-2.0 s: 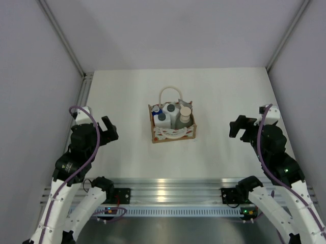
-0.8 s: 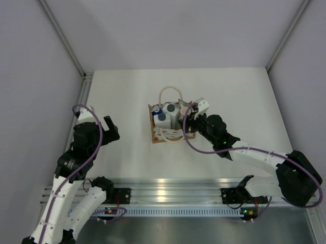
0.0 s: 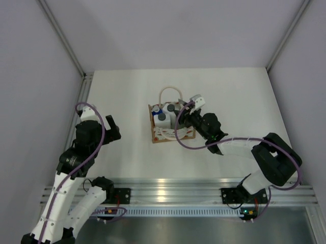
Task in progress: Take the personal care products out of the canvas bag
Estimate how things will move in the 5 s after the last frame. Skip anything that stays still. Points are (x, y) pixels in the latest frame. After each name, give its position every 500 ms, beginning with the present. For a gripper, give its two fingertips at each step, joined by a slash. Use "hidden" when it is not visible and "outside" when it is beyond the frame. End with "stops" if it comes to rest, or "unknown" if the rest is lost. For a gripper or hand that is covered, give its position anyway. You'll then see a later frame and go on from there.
green pump bottle with beige top: (184, 121) (184, 121) (184, 120) (185, 113) (190, 106) (213, 96) (221, 98) (219, 101) (216, 103) stops
robot's left gripper: (99, 133)/(118, 128) (99, 133)/(118, 128) (98, 133)/(117, 128) (97, 134)/(116, 128) (96, 134)/(115, 128) (96, 134)/(115, 128) (96, 134)/(115, 128) (96, 134)/(115, 128) (97, 134)/(115, 128) (126, 125)/(141, 119) (147, 125)/(162, 121)
robot's right gripper: (175, 110)/(181, 106) (175, 112)/(181, 108) (174, 111)/(180, 107) (173, 103)/(179, 98) (181, 85)/(189, 80) (209, 70)/(218, 68) (215, 81)/(223, 80) (211, 84)/(218, 84) (207, 81)/(223, 79) (219, 69)/(237, 69) (204, 94)/(219, 90)

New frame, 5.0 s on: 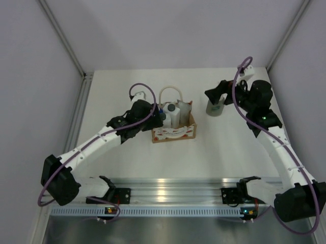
robot's left gripper: (147, 124)/(162, 120) (150, 127)/(157, 125) stops
robot's right gripper: (205, 92)/(220, 89) (185, 104)/(198, 94) (182, 107)/(189, 101) (183, 111)/(186, 109) (179, 114)/(183, 110) (179, 112)/(183, 108) (179, 108)/(182, 105) (179, 106)/(181, 104) (179, 105)/(180, 105) (181, 105)/(182, 105) (184, 100)/(184, 100)

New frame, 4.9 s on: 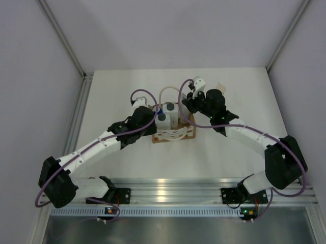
silver-grey squeeze tube: (185, 108) (188, 97) (203, 95) (217, 109) (217, 115) (215, 116) (214, 116) (214, 116) hidden (214, 116) (214, 116)
robot's right gripper: (183, 100)/(183, 100) (189, 88)/(190, 88) (205, 82)/(206, 82) (217, 100)/(218, 100) (218, 104)/(219, 104) (216, 106)/(216, 106) (210, 102)/(218, 100) (201, 96)/(210, 93) (173, 117)/(182, 111) (166, 118)/(170, 109) (160, 125)/(161, 117)

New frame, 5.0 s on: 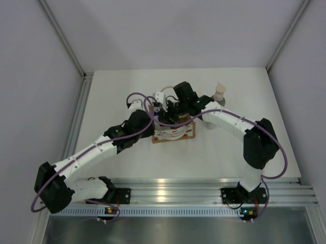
white bottle with dark cap: (162, 124) (162, 124) (162, 124) (163, 124) (165, 124) (167, 124) (169, 122) (172, 121) stops
robot's right gripper: (160, 126)/(161, 117) (158, 128)/(159, 120) (156, 128)/(157, 121) (155, 128)/(156, 121) (158, 127)/(160, 120) (161, 123)/(164, 117) (164, 121)/(168, 116) (165, 116)/(170, 111) (166, 116)/(171, 111) (165, 120)/(170, 114) (164, 121)/(169, 115)

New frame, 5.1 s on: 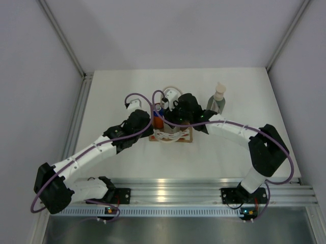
white bottle with dark cap: (172, 124) (171, 124) (173, 125) (175, 122) (185, 110) (204, 106) (223, 115) (232, 118) (240, 121) (237, 120) (236, 118)
robot's right gripper: (164, 122)/(170, 115) (165, 124)/(169, 119) (168, 124)/(172, 119) (171, 120)/(177, 115) (181, 105)/(188, 100) (203, 99)/(211, 96) (222, 110)/(231, 108) (231, 112)/(240, 111) (238, 114)/(247, 115) (235, 113)/(243, 114) (232, 108)/(245, 110)

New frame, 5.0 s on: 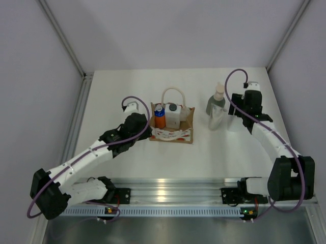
white bottle with dark cap: (173, 116) (173, 116) (173, 116) (173, 116) (173, 116) (173, 116) (173, 116) (174, 117) (176, 118) (178, 113) (182, 107)
robot's left gripper: (145, 131)/(151, 129) (142, 129)/(152, 127) (144, 126)/(155, 124) (142, 126)/(157, 122) (138, 126)/(153, 123) (134, 127)/(150, 123) (134, 127)/(150, 124) (134, 127)/(149, 124) stops
robot's right gripper: (232, 108)/(245, 110) (216, 96)/(229, 94) (176, 113)/(185, 103) (173, 115)/(178, 105) (172, 116)/(175, 109) (171, 121)/(174, 113) (168, 119)/(171, 112) (169, 119)/(172, 113) (172, 118)/(175, 112) (174, 111)/(179, 105) (181, 101)/(187, 96)

